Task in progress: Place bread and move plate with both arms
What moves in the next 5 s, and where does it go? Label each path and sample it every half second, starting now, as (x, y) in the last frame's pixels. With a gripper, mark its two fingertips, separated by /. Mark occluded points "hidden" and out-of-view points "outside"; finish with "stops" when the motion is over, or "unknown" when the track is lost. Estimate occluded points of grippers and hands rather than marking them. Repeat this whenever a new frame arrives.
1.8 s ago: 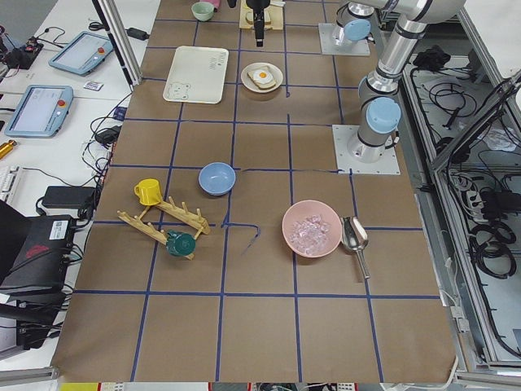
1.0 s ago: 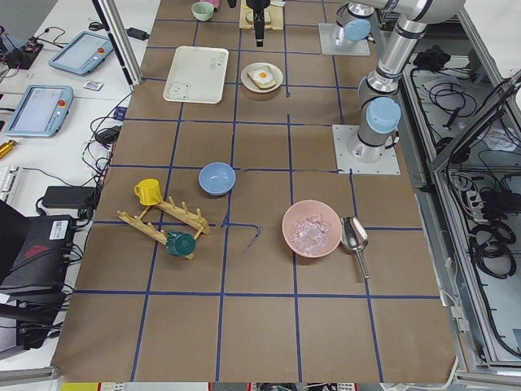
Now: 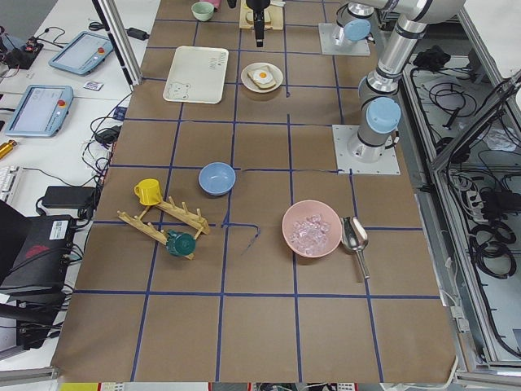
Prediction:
robot's right gripper: outside outside outside outside outside outside outside outside (241, 12)/(243, 3) (243, 16)/(245, 7) (244, 19)/(246, 11)

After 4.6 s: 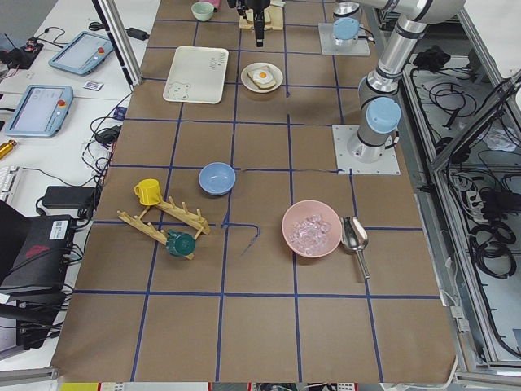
robot's right gripper: (243, 16)/(245, 8) (244, 19)/(246, 11) (245, 20)/(247, 13) (247, 21)/(249, 14) (249, 22)/(251, 15) (251, 20)/(251, 18) (252, 15)/(253, 13) (254, 8)/(255, 7) outside outside (251, 10)/(252, 8)

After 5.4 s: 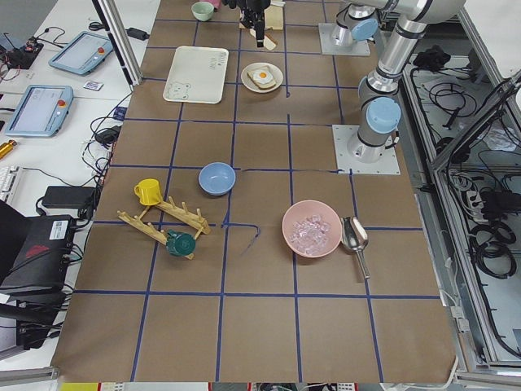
plain bread slice: (264, 39) (265, 51) (267, 63) (265, 65) (264, 68) (263, 71) (263, 72) (263, 72) (263, 72) (263, 72) hidden
robot's left gripper: (261, 48)/(259, 31) (261, 49)/(259, 32) (261, 49)/(259, 31) (261, 49)/(259, 31) (260, 49)/(259, 31) (260, 49)/(258, 32) (260, 49)/(259, 32) (260, 50)/(258, 32) (256, 61)/(254, 44) (260, 82)/(258, 66) (264, 93)/(263, 78)
robot's right gripper: (255, 29)/(256, 28) (257, 50)/(259, 49) (259, 55)/(260, 54) (256, 59)/(257, 57) (251, 66)/(253, 65) (250, 73)/(253, 70) (245, 70)/(251, 63) (236, 49)/(242, 37) (242, 25)/(242, 13) (244, 15)/(241, 3) (243, 2)/outside

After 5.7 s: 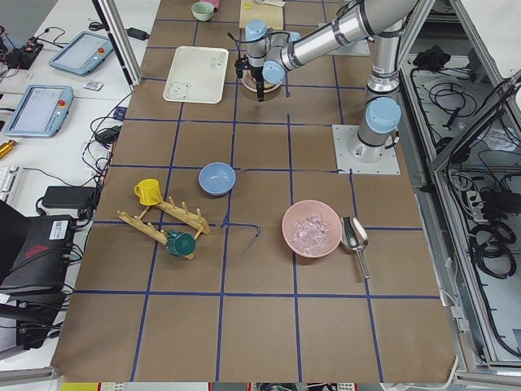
round cream plate: (262, 77) (262, 78) (261, 79) (261, 79) (260, 76) (257, 72) (254, 69) (235, 66) (215, 64) (203, 65) (201, 69)
robot's left gripper: (261, 101)/(260, 86) (260, 102)/(259, 88) (261, 100)/(260, 91) (261, 95)/(260, 94) (260, 93)/(260, 92) (260, 87)/(260, 86) (256, 82)/(256, 81) (238, 78)/(238, 77) (213, 77)/(213, 76) (199, 80)/(199, 79) (199, 85)/(199, 84)

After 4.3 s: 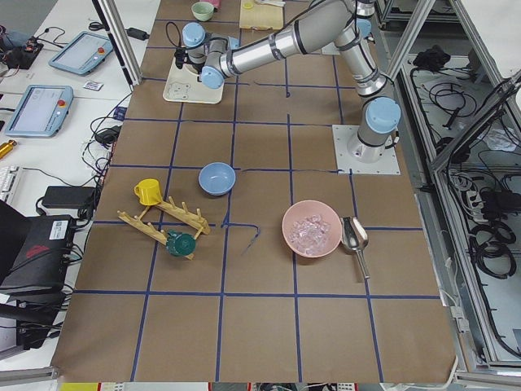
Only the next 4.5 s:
robot's left gripper: (203, 78)/(203, 77) (198, 83)/(198, 82) (199, 87)/(199, 82) (204, 89)/(204, 71) (222, 81)/(221, 63) (247, 71)/(246, 54) (267, 66)/(266, 49) (272, 55)/(271, 38) (259, 51)/(260, 33) (256, 51)/(257, 34)

